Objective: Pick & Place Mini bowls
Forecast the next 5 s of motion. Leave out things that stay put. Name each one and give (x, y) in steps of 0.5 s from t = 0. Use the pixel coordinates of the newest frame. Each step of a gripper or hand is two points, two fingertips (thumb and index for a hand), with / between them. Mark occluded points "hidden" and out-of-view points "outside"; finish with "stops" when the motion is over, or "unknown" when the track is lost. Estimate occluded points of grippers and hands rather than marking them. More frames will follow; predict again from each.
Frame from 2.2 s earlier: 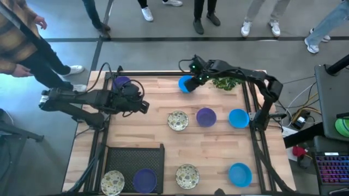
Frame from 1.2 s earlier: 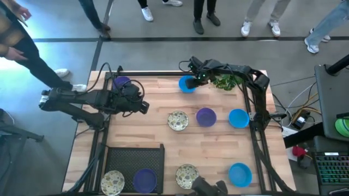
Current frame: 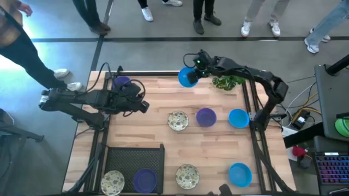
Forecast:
blue bowl: (188, 77) (182, 78) (176, 79) (174, 81) (173, 81) (172, 81) (172, 84) (168, 87) (154, 105) (141, 129) (134, 149)
robot's left gripper: (141, 89)/(143, 91) (154, 85)/(156, 88) (161, 84)/(163, 86) (161, 80)/(164, 83) (162, 79)/(165, 81) (162, 79)/(162, 79) (164, 81)/(164, 81) (159, 80)/(159, 80) (149, 95)/(149, 95) (139, 120)/(139, 120) (133, 140)/(133, 140)
robot's right gripper: (195, 73)/(195, 73) (189, 71)/(189, 71) (184, 72)/(184, 72) (182, 74)/(182, 74) (180, 75)/(180, 74) (180, 75)/(180, 75) (178, 77)/(179, 75) (175, 85)/(179, 79) (179, 86)/(182, 80) (182, 93)/(184, 86) (185, 107)/(183, 100)

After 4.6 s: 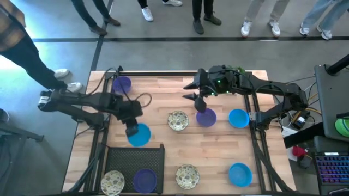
blue bowl: (139, 134) (133, 152) (132, 156) (131, 159) (131, 159) (131, 160) (132, 161) stops
hand on the right: outside outside outside (28, 5)/(32, 7) (30, 14)/(35, 13) (31, 20)/(36, 19) stops
robot's left gripper: (137, 125)/(137, 125) (134, 142)/(134, 142) (133, 146)/(133, 146) (132, 149)/(132, 149) (133, 149)/(133, 149) (132, 149)/(132, 151) (132, 150)/(132, 153) (133, 145)/(133, 148) (137, 127)/(138, 130) (141, 115)/(143, 118) (141, 113)/(143, 116)
robot's right gripper: (183, 97)/(183, 90) (185, 108)/(184, 100) (185, 108)/(184, 101) (185, 108)/(184, 100) (185, 108)/(183, 100) (185, 108)/(183, 100) (185, 108)/(183, 100) (185, 106)/(183, 99) (186, 105)/(185, 99) (183, 108)/(184, 103) (183, 112)/(184, 107)

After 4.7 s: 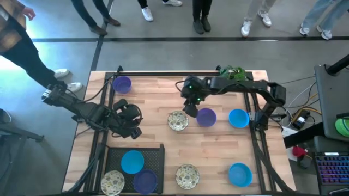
speckled cream bowl: (178, 121) (178, 121) (178, 121) (178, 121) (178, 121) (178, 120) (171, 115) (166, 111) (163, 114) (160, 116) (159, 117)
robot's right gripper: (182, 111)/(183, 106) (183, 112)/(184, 107) (181, 114)/(183, 109) (181, 116)/(183, 111) (181, 117)/(182, 114) (181, 115)/(181, 115) (173, 109)/(173, 109) (168, 105)/(168, 105) (159, 108)/(159, 108) (161, 111)/(161, 111) (161, 111)/(161, 111)

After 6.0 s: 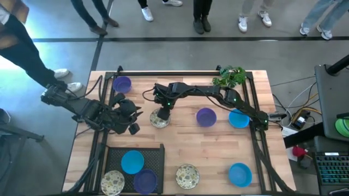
speckled cream bowl: (160, 118) (160, 118) (160, 118) (160, 118) (160, 118) (160, 118) (161, 118) (159, 118) (156, 119) (143, 127) (128, 142)
robot's left gripper: (141, 108)/(142, 111) (141, 108)/(142, 111) (139, 107)/(141, 110) (140, 112)/(143, 114) (147, 113)/(149, 114) (148, 115)/(151, 115) (152, 117)/(154, 117) (154, 117)/(154, 117) (149, 115)/(150, 115) (139, 122)/(139, 122) (129, 135)/(129, 135)
robot's right gripper: (162, 115)/(163, 112) (162, 111)/(164, 107) (166, 100)/(166, 96) (178, 96)/(178, 91) (182, 96)/(182, 92) (181, 96)/(181, 92) (181, 95)/(181, 92) stops

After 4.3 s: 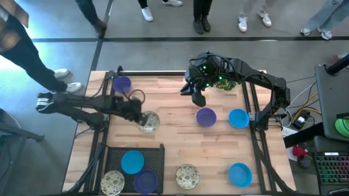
speckled cream bowl: (148, 122) (132, 137) (121, 155) (116, 171) (113, 181) (113, 183) stops
hand on the right: outside outside outside outside (28, 8)/(33, 10) (29, 11)/(34, 13) (25, 14)/(30, 15) (30, 16)/(35, 18) (29, 16)/(34, 17) (27, 17)/(32, 17) (27, 19)/(31, 18)
robot's left gripper: (143, 117)/(143, 118) (134, 131)/(134, 131) (125, 146)/(125, 147) (122, 162)/(122, 163) (117, 171)/(117, 171) (119, 173)/(119, 174) (119, 173)/(119, 173) (119, 173)/(119, 174) (119, 173)/(118, 175) (117, 174)/(116, 177) (117, 175)/(116, 179)

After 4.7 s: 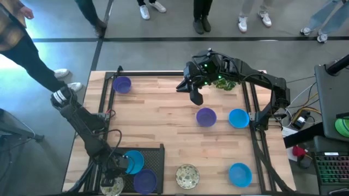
hand on the left: outside outside outside (23, 42)/(27, 50) (25, 45)/(30, 52) (27, 48)/(33, 54) (28, 50)/(34, 55) outside outside outside outside
hand on the right: (27, 18)/(32, 18) (27, 20)/(31, 18) (26, 22)/(31, 18) (26, 23)/(31, 18) (27, 24)/(31, 21) (28, 25)/(32, 24) (28, 26)/(32, 25) outside outside outside outside
robot's left gripper: (117, 174)/(116, 177) (117, 175)/(116, 179) (116, 172)/(115, 176) (115, 169)/(114, 173) (118, 168)/(117, 172) (122, 158)/(122, 162) (134, 136)/(135, 139) (138, 108)/(140, 110) (132, 93)/(135, 93) (125, 86)/(128, 86) (127, 85)/(130, 86)

